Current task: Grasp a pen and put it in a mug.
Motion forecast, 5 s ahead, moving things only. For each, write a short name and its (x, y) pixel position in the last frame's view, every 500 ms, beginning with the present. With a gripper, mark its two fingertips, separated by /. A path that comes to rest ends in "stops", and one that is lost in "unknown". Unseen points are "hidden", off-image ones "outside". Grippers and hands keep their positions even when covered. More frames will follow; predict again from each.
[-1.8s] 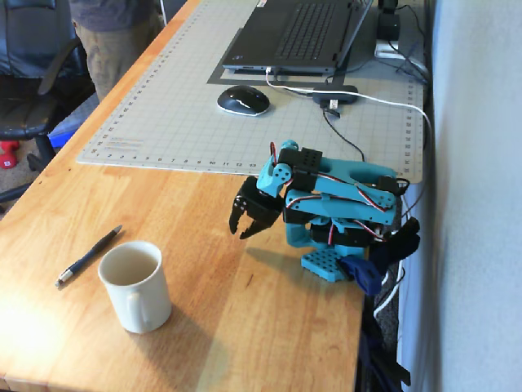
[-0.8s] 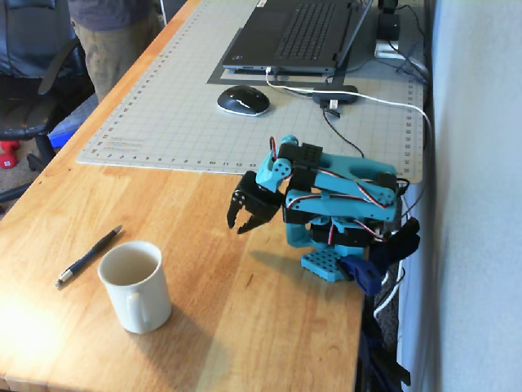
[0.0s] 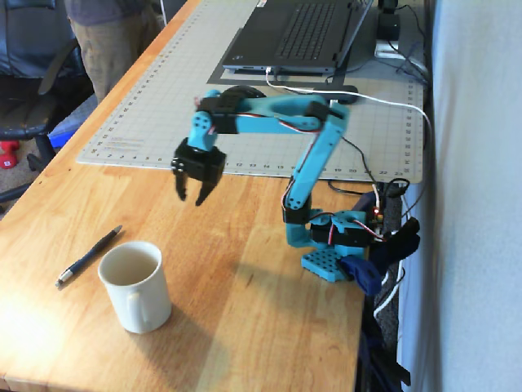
dark blue pen: (89, 256) (89, 256) (89, 256) (89, 256) (89, 256) (88, 257) (85, 255) (72, 235) (80, 207) (88, 173) (103, 174)
gripper: (194, 207)/(184, 203) (159, 218)/(139, 210) (128, 233)/(114, 220) (115, 244)/(102, 230) (116, 247)/(104, 233) (118, 245)/(110, 234) (118, 245)/(116, 241) (104, 225)/(101, 221) (97, 194)/(92, 191) (91, 143)/(86, 143) (65, 142)/(62, 144)

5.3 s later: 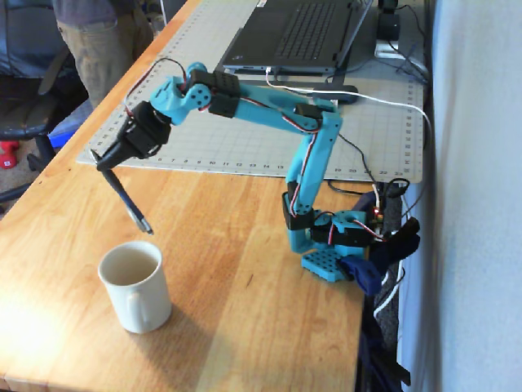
dark blue pen: (122, 193) (117, 199) (118, 227) (119, 254) (119, 275) stops
gripper: (97, 164)/(96, 167) (94, 166)/(94, 169) (85, 191)/(85, 195) (107, 229)/(107, 233) (116, 203)/(114, 212) (153, 170)/(144, 166) (176, 168)/(174, 167) (189, 201)/(189, 201) (232, 231)/(232, 231) (238, 235)/(238, 235) (237, 236)/(237, 236)

